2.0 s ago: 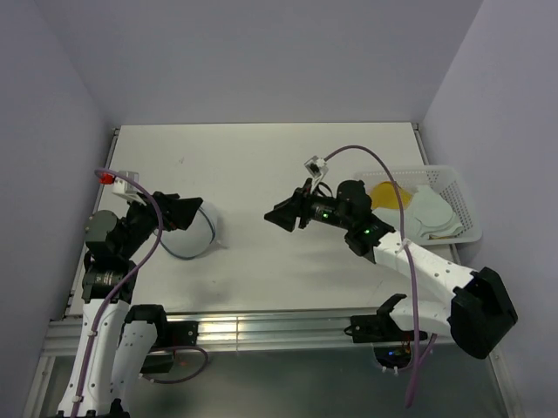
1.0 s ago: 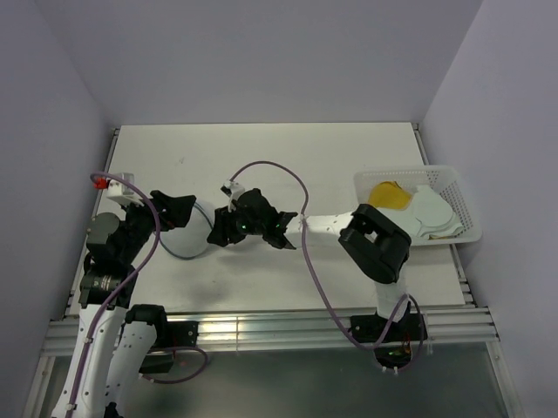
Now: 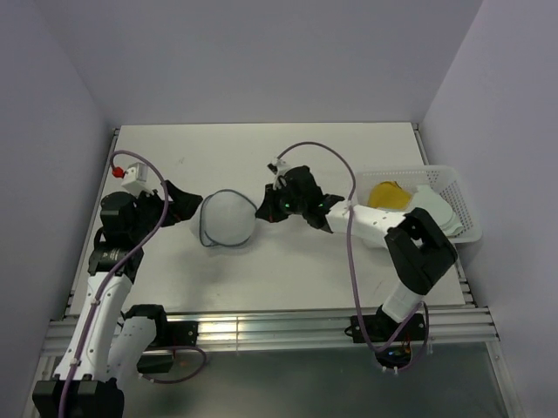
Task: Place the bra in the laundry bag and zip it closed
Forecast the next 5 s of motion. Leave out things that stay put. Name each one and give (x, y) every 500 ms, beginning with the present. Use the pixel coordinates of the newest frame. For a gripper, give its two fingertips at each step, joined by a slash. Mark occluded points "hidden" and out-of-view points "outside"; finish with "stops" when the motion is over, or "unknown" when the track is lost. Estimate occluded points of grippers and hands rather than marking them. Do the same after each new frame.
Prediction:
white mesh laundry bag: (225, 220) (244, 219) (244, 218) (243, 218) (240, 219) (241, 219) (243, 220) (251, 226) (251, 225) (254, 228) (255, 230)
robot's left gripper: (178, 203)/(200, 197) (205, 228)/(219, 221) (206, 224)/(220, 218) (219, 219)/(219, 219) (224, 228)/(224, 228) (230, 226)/(230, 226) (230, 226)/(230, 226) (229, 227)/(229, 227) (220, 225)/(220, 225) (210, 229)/(210, 229) (193, 229)/(213, 221)
robot's right gripper: (256, 216)/(256, 216) (274, 219)/(277, 218) (271, 220)/(280, 216) (258, 232)/(269, 227) (265, 218)/(276, 217) (254, 243)/(269, 234) (239, 249)/(253, 239) (251, 237)/(251, 237) (278, 230)/(278, 230) (287, 245)/(291, 246) (310, 205)/(323, 208)

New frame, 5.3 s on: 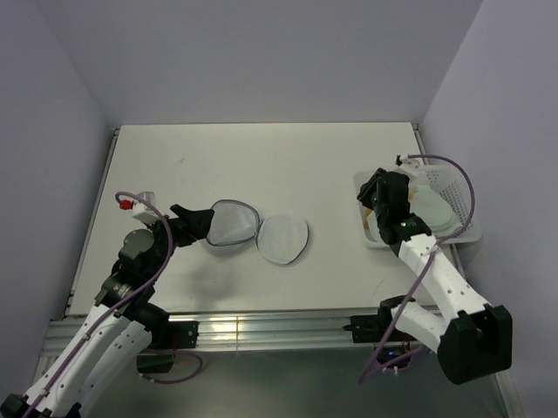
yellow bra: (389, 204) (387, 204) (386, 205) (381, 196) (365, 178) (333, 187) (313, 196) (296, 213) (307, 245) (316, 266) (315, 259)
pale green bra: (418, 216) (418, 216) (417, 216) (409, 213) (395, 207) stops
robot's left gripper: (190, 217)/(212, 210) (179, 201)/(205, 205) (174, 203)/(201, 208) (174, 202)/(202, 206) (217, 197)/(236, 205) (274, 207)/(293, 220) (276, 190)/(300, 206) (279, 200)/(279, 200) (281, 225)/(281, 225) (300, 234)/(312, 241) (225, 200)/(252, 198)
robot's right gripper: (363, 186)/(370, 190) (373, 187)/(388, 196) (379, 191)/(382, 193) (391, 172)/(391, 172) (384, 154)/(384, 154) (345, 159)/(345, 159) (312, 173)/(312, 173) (295, 179)/(306, 175) (290, 200)/(309, 183) (321, 186)/(346, 179) (300, 218)/(320, 213)

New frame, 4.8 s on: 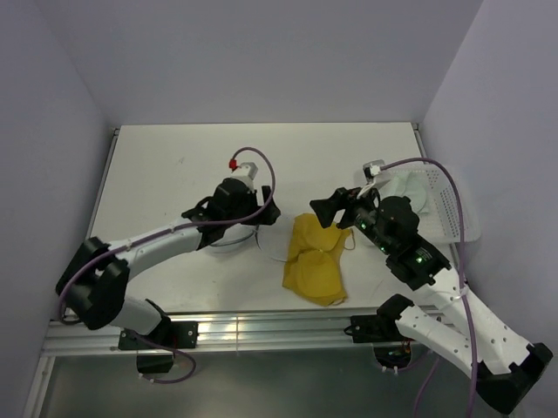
white mesh laundry bag: (255, 230) (255, 230) (235, 220) (228, 216) stops
yellow bra: (316, 259) (314, 259) (314, 259) (314, 259) (314, 259) (314, 257) (311, 252) (285, 215) (274, 206) (274, 212) (277, 219)
robot's left gripper: (255, 210)/(280, 212) (202, 217)/(220, 213) (187, 199)/(189, 198) (175, 198)/(201, 186) (220, 206)/(244, 204) (224, 209)/(247, 210) (237, 215)/(258, 218) (238, 207)/(258, 217) (246, 207)/(267, 221) (231, 204)/(254, 221) (248, 209)/(269, 229)
robot's right gripper: (310, 201)/(332, 196) (296, 234)/(314, 229) (291, 240)/(309, 237) (295, 223)/(315, 220) (307, 222)/(327, 215) (308, 228)/(321, 220) (312, 209)/(312, 209) (284, 189)/(284, 189) (274, 167)/(274, 167) (275, 175)/(275, 175) (275, 187)/(275, 187)

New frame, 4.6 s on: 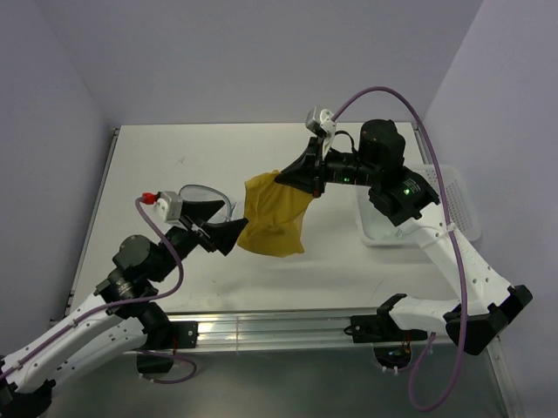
yellow bra: (275, 215) (278, 220) (279, 216) (282, 215) (274, 214) (263, 215) (259, 225) (258, 227) (263, 223) (259, 210) (258, 198)
robot's left gripper: (224, 202)/(247, 218) (254, 212)/(273, 234) (263, 219)/(278, 243) (273, 222)/(276, 226) (268, 194)/(269, 195) (263, 191)/(264, 191) (259, 201)/(259, 202) (261, 204)/(261, 204) (220, 191)/(248, 192) (170, 208)/(191, 197) (178, 210)/(188, 205)
robot's right gripper: (276, 177)/(276, 177) (277, 186)/(277, 186) (277, 182)/(277, 182) (286, 179)/(286, 179) (288, 216)/(288, 212) (281, 225)/(288, 197) (267, 219)/(273, 196) (263, 233)/(262, 219) (259, 221)/(259, 220) (259, 204)/(259, 204) (259, 195)/(260, 195)

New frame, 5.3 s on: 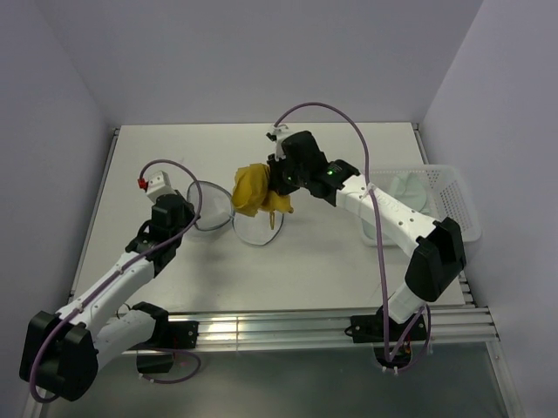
white mesh laundry bag: (233, 214) (242, 215) (247, 217) (248, 223) (250, 227) (246, 219) (244, 213) (244, 215) (247, 220) (252, 224) (252, 223)
yellow bra: (259, 192) (251, 193) (240, 199) (234, 216) (238, 223) (240, 215) (235, 211) (232, 214) (236, 218) (243, 224) (243, 223)
robot's left gripper: (191, 205)/(191, 205) (206, 206)/(206, 206) (213, 205)/(213, 205) (217, 209)/(217, 209) (221, 212)/(221, 212) (228, 228)/(228, 228) (231, 229)/(231, 229) (217, 226)/(220, 224) (211, 226)/(219, 222) (216, 213)/(230, 210) (242, 231)/(259, 234)
robot's right gripper: (270, 186)/(270, 186) (272, 189)/(273, 189) (260, 193)/(261, 192) (242, 223)/(243, 223) (221, 226)/(222, 226) (230, 210)/(230, 210) (223, 214)/(223, 214) (227, 213)/(252, 215) (267, 199)/(289, 200) (294, 224)/(309, 225) (289, 227)/(296, 229)

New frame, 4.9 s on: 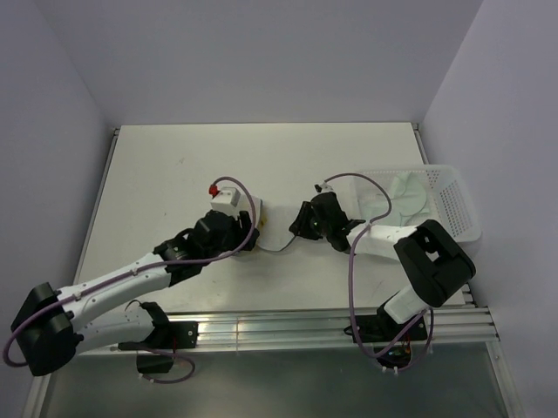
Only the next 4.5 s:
white mesh laundry bag: (252, 224) (252, 222) (252, 221) (255, 206) (255, 197) (249, 192) (230, 196) (214, 202) stops
yellow bra: (243, 223) hidden hidden hidden (233, 204) (224, 196) (203, 199) (187, 199) stops
robot's left gripper: (241, 229)/(258, 231) (252, 228)/(263, 231) (246, 225)/(246, 225) (204, 197)/(204, 197) (206, 209)/(206, 209) (199, 179)/(199, 179) (175, 187)/(175, 187) (165, 208)/(183, 194) (181, 201)/(204, 197) (196, 215)/(219, 223)
robot's right gripper: (290, 228)/(297, 230) (289, 227)/(292, 227) (291, 224)/(291, 224) (303, 195)/(303, 195) (303, 191)/(303, 191) (296, 179)/(296, 179) (267, 167)/(267, 167) (253, 180)/(273, 182) (369, 164)/(386, 175) (391, 187)/(407, 202)

